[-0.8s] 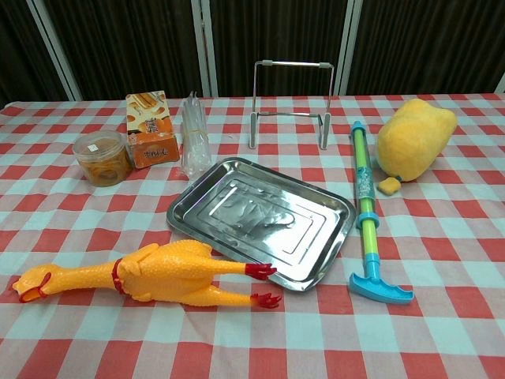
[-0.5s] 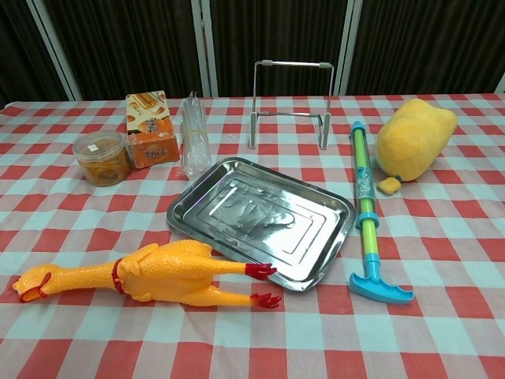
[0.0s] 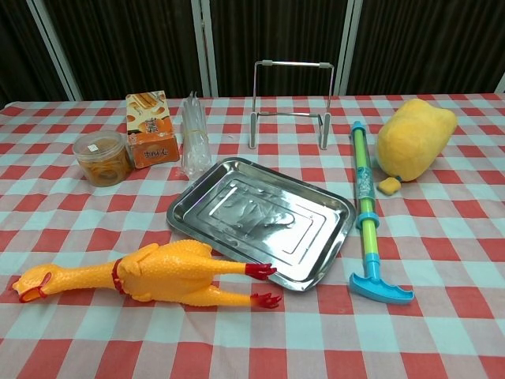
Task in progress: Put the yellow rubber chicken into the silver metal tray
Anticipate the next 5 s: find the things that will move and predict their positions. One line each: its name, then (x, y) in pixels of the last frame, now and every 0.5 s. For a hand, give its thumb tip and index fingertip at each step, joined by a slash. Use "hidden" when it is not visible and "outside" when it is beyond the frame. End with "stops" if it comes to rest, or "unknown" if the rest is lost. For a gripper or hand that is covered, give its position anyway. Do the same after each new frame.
yellow rubber chicken: (151, 275) (151, 275) (151, 275) (153, 272) (156, 269) (162, 240) (187, 149) (264, 91) (341, 94) (369, 104) (373, 112)
left robot hand: outside (0, 249)/(28, 188) (88, 287)/(108, 231) (114, 289)/(129, 239) (137, 288)/(146, 246) (139, 255)/(151, 214) (163, 163)/(175, 112) (240, 102)/(252, 45) (319, 103)/(329, 49) (349, 114)/(358, 61) (355, 124)/(365, 70)
right robot hand: outside outside outside outside outside outside (503, 111)/(458, 12) (468, 134)/(411, 38) (421, 158)/(384, 66) (399, 157)/(379, 73) (386, 147)/(371, 76)

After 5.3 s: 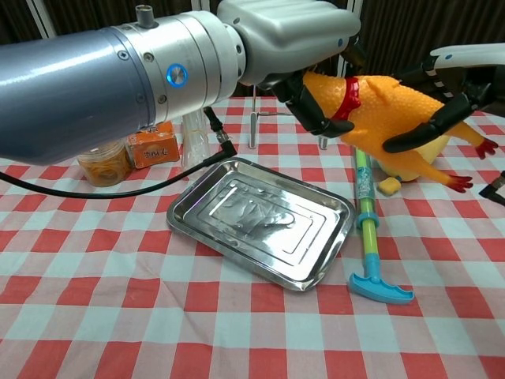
yellow rubber chicken: (370, 112) (370, 114) (375, 112) (370, 114) (372, 121) (374, 122) (368, 124) (342, 132) (290, 151) (273, 193) (263, 218)
left robot hand: (353, 126)/(362, 71) (352, 129)/(359, 73) (354, 129)/(361, 73) (349, 126)/(358, 75) (350, 132)/(360, 80) (352, 134)/(360, 81) (348, 136)/(356, 84) (326, 143)/(332, 95) (275, 163)/(273, 124) (261, 198)/(259, 156) (215, 196)/(226, 117)
right robot hand: (383, 146)/(383, 81) (383, 145)/(384, 82) (390, 143)/(389, 82) (407, 161)/(384, 82) (404, 156)/(380, 85) (395, 141)/(386, 87) (402, 151)/(385, 90) (433, 183)/(383, 100) outside outside outside

